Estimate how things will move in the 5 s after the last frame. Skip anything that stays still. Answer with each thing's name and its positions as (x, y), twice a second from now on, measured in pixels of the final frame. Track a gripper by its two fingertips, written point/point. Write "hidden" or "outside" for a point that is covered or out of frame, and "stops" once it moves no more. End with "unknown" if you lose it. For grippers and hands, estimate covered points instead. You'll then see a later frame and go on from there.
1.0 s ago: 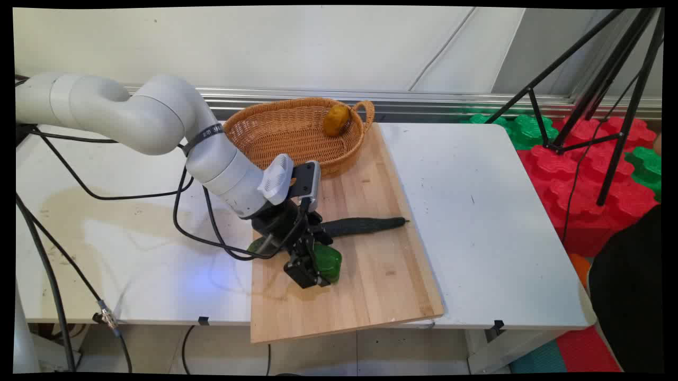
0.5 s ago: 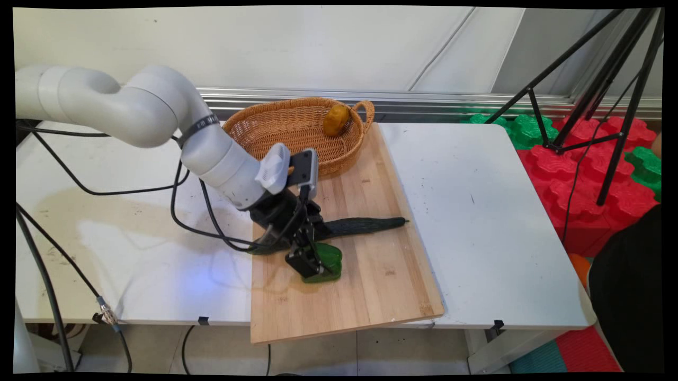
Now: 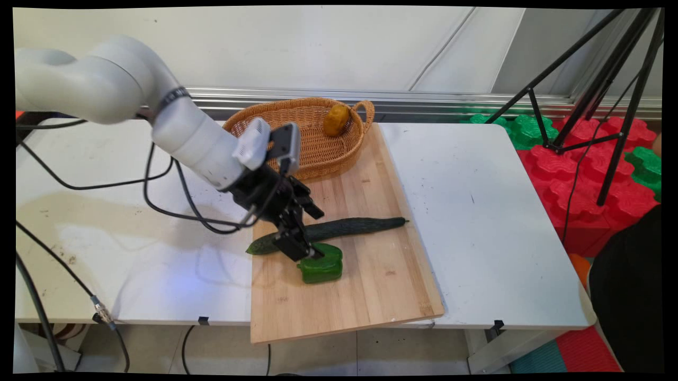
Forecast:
black robot gripper: (318, 255)/(321, 214) (305, 229)/(305, 189) (291, 192)/(287, 156) (281, 155)/(272, 124) (283, 128)/(270, 102) (293, 114)/(279, 91) (309, 115)/(295, 94) (324, 124)/(311, 104) (334, 128)/(322, 107) (337, 128)/(326, 108) (338, 125)/(328, 108)

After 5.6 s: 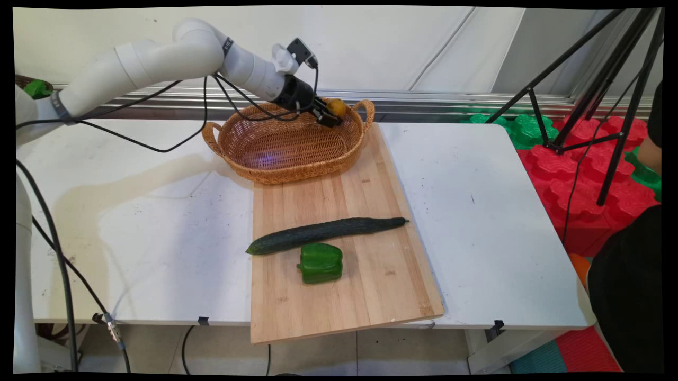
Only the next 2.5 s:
yellow-brown potato: (334, 114) (322, 106) (312, 104) (314, 117) (327, 145) (342, 178)
black robot gripper: (338, 123)/(329, 108) (327, 113)/(318, 98) (319, 111)/(309, 95) (319, 126)/(311, 107) (331, 156)/(324, 135) (345, 189)/(340, 167)

